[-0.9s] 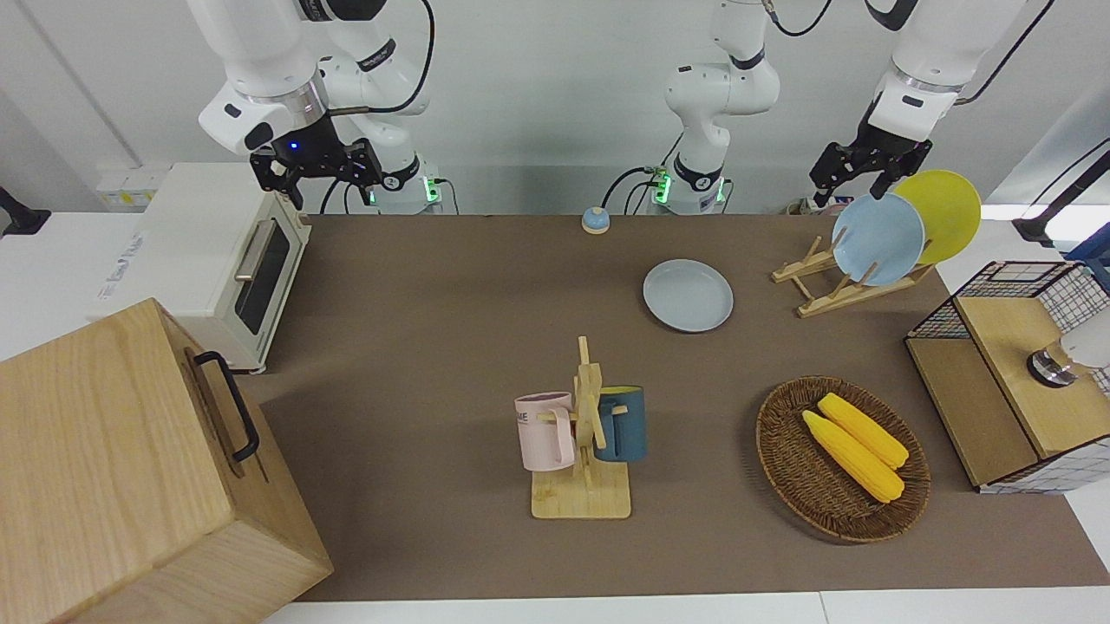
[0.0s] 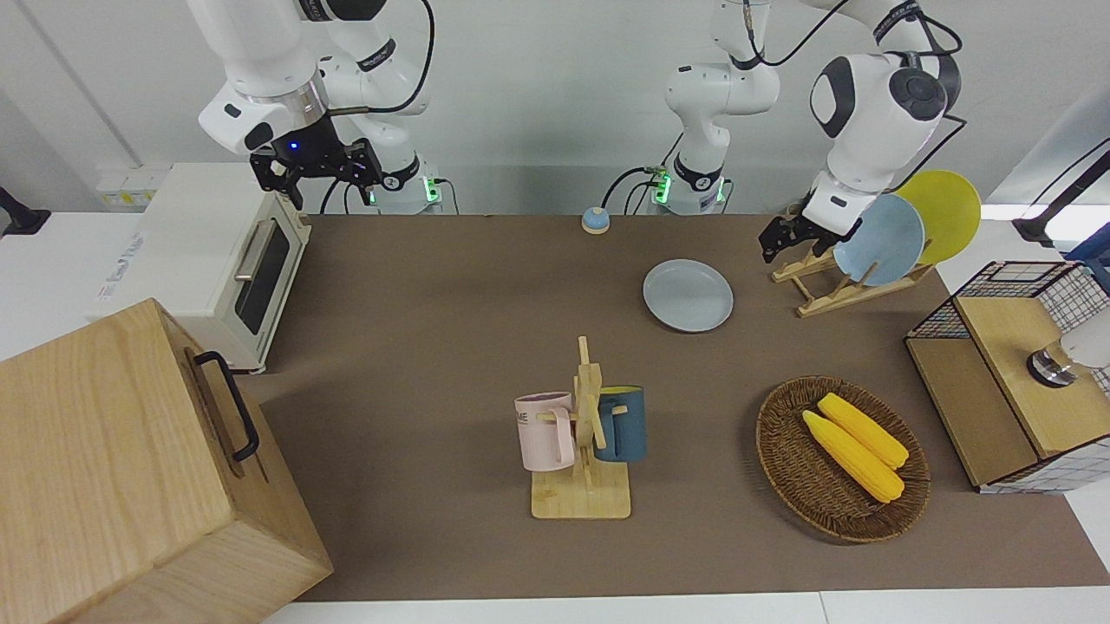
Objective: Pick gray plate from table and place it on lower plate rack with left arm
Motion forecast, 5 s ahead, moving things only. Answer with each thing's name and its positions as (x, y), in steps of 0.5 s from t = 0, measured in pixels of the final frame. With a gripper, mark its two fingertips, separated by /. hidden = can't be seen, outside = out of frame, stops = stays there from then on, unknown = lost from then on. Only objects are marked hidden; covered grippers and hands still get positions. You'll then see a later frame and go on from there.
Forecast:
gray plate: (689, 295) (689, 295) (689, 295) (691, 297) (696, 300) (700, 303) (751, 291) (819, 265) (833, 259) stops
robot's left gripper: (769, 259)/(814, 253) (729, 282)/(772, 278) (715, 289)/(753, 284) (715, 298)/(737, 294) (724, 297)/(728, 296) (738, 293)/(739, 293) (797, 273)/(798, 272) (863, 241)/(864, 241) (876, 223)/(877, 222) (882, 217)/(883, 216) (872, 220)/(874, 219)

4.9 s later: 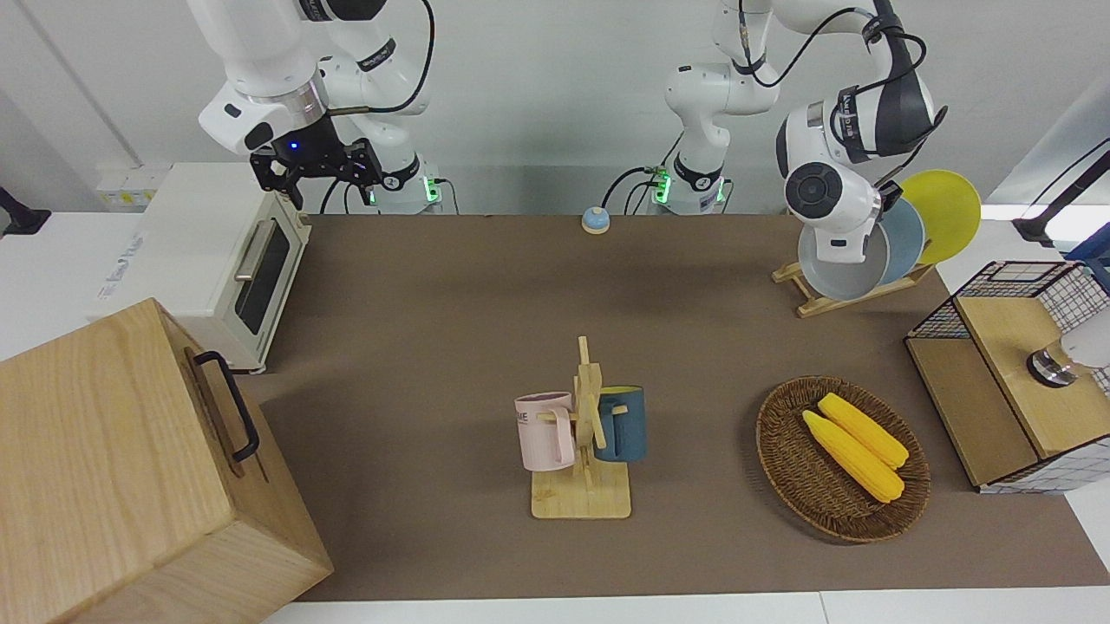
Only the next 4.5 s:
robot's left gripper: (875, 219)/(877, 218) (858, 230)/(860, 229) (865, 229)/(866, 228) (858, 232)/(860, 230) (838, 242)/(862, 224) (783, 264)/(824, 236) (772, 256)/(813, 228) (818, 227)/(867, 211) (846, 198)/(898, 198) unknown

